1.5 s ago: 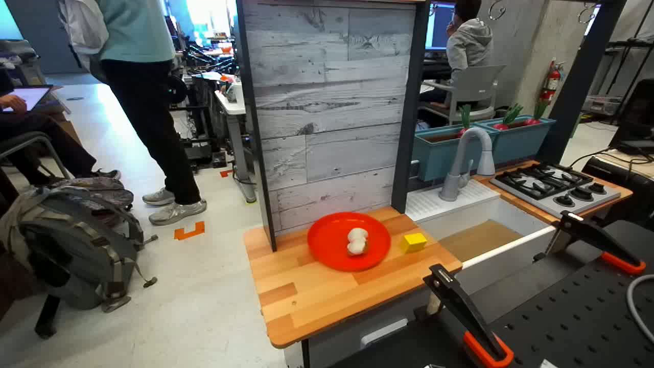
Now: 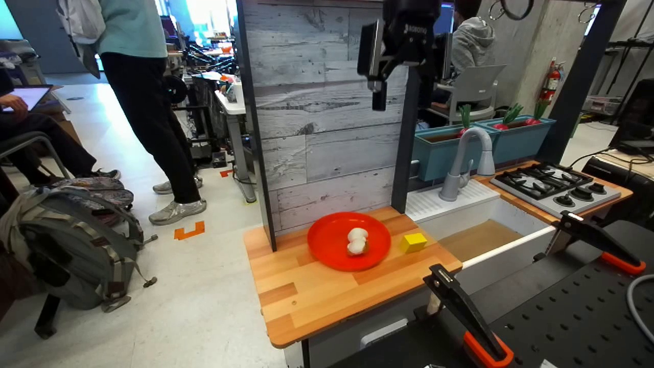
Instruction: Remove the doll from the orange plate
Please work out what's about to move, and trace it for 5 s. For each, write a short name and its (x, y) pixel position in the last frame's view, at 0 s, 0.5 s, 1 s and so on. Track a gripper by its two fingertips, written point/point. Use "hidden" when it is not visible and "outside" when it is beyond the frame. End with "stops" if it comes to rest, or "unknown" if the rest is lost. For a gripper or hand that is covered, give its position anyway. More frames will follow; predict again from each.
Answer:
small white plush doll: (357, 241) (357, 241) (357, 241) (357, 241) (362, 240) (355, 227) (333, 215) (328, 249) (329, 262) (331, 268) (332, 272)
black robot gripper: (378, 109)/(423, 101) (369, 155)/(409, 145) (359, 201)/(396, 188) (351, 243)/(382, 229) (358, 245)/(370, 236) (353, 232)/(362, 223) (330, 218)/(338, 209) (326, 254)/(333, 243) (316, 261)/(332, 243) (303, 259)/(331, 232) (295, 258)/(330, 226)

